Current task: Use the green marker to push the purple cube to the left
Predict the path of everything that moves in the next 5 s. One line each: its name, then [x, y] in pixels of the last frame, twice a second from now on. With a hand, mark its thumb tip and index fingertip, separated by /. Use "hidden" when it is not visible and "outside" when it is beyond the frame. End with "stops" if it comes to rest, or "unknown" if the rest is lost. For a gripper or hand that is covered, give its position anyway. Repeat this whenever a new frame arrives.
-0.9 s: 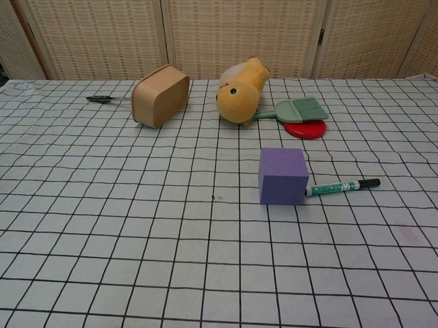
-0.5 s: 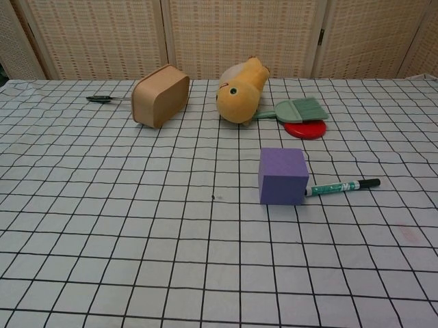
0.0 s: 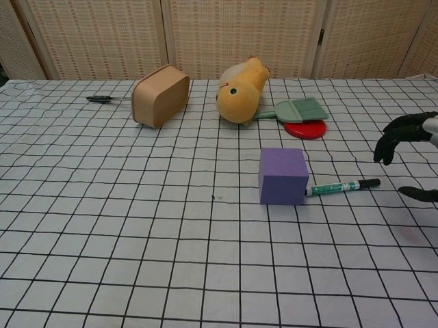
purple cube: [283, 176] [283, 176] [283, 176] [283, 176] [283, 176] [284, 177] [284, 177] [283, 177] [277, 177] [247, 181] [198, 188]
green marker with black cap: [343, 187] [343, 187] [343, 187] [342, 188] [343, 190] [347, 194] [354, 193] [359, 180] [337, 176] [299, 175] [250, 178]
silver robot hand with black fingers: [399, 190]/[387, 163] [357, 189]/[348, 168] [336, 190]/[327, 177] [331, 194]/[325, 183] [333, 198]/[327, 188] [337, 202]/[331, 192] [344, 201]/[338, 190] [349, 188]/[343, 177] [327, 184]/[321, 173] [290, 183]/[284, 173] [243, 186]/[238, 176]

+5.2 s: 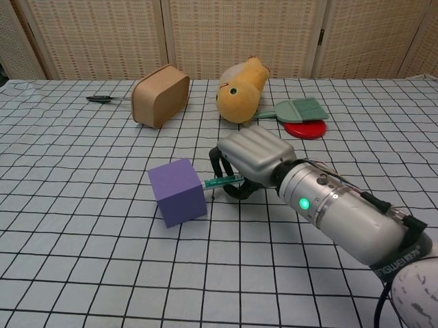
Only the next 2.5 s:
purple cube: [177, 192] [140, 205] [116, 213] [109, 215] stops
green marker with black cap: [231, 180] [195, 191] [181, 190] [229, 172] [319, 186] [357, 205]
silver robot hand with black fingers: [224, 187]/[220, 177] [191, 199]/[187, 188] [177, 198]/[173, 187] [222, 180]/[217, 169] [310, 195]/[304, 185] [375, 206]/[348, 160]

